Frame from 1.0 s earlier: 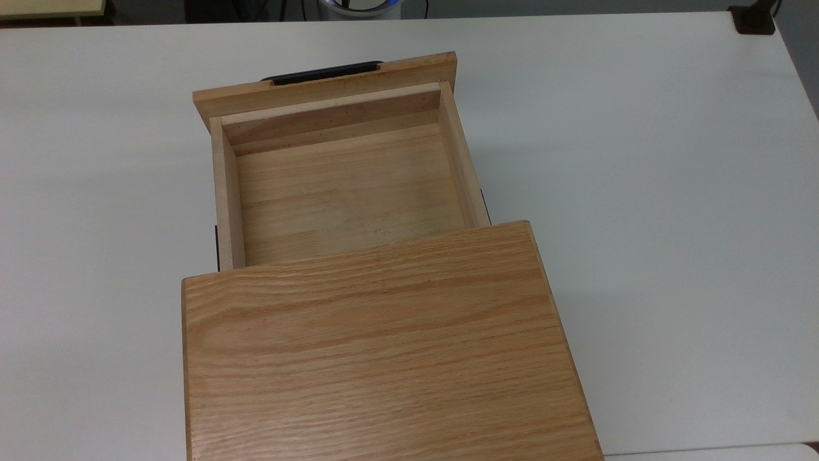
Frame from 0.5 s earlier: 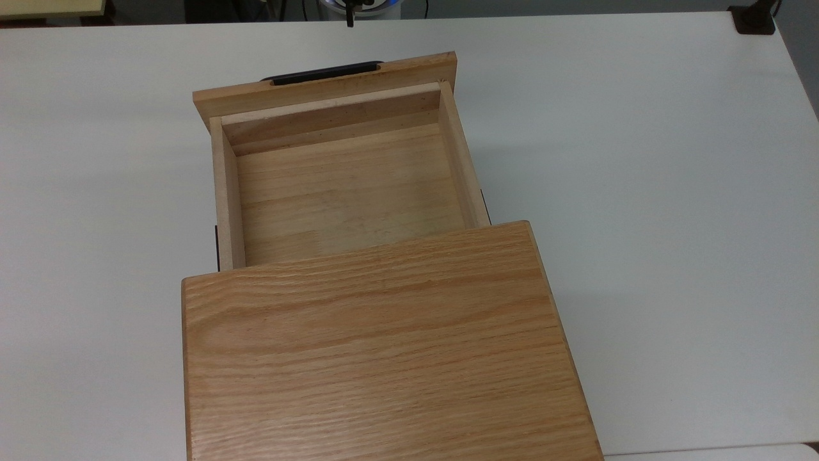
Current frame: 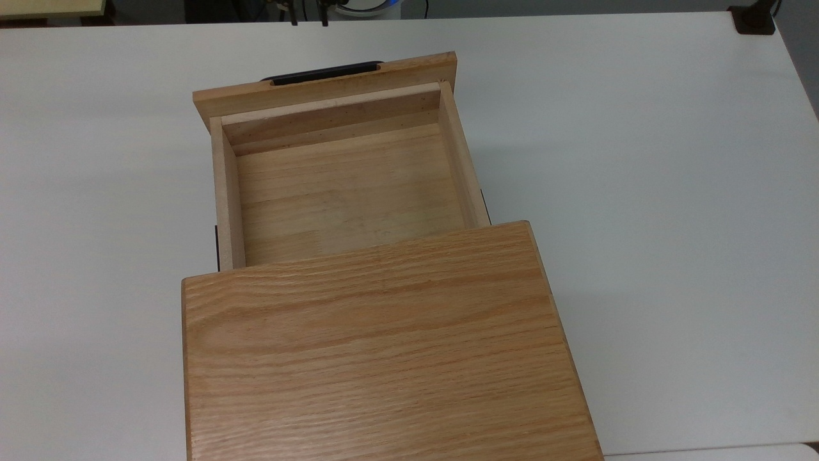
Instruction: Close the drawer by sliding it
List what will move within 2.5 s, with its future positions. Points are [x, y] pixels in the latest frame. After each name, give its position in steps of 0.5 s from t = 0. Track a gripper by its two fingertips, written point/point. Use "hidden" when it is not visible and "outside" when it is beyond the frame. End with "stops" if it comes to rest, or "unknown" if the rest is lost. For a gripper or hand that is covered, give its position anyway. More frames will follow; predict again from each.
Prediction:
wooden drawer with black handle: [343, 177] [343, 178] [356, 253] [368, 317] [375, 354] [376, 361]
black robot gripper: [294, 24]/[325, 26] [319, 76]/[324, 76] [337, 155]/[344, 154] [348, 209]/[355, 208] [371, 240]/[377, 239] [323, 149]/[364, 149]

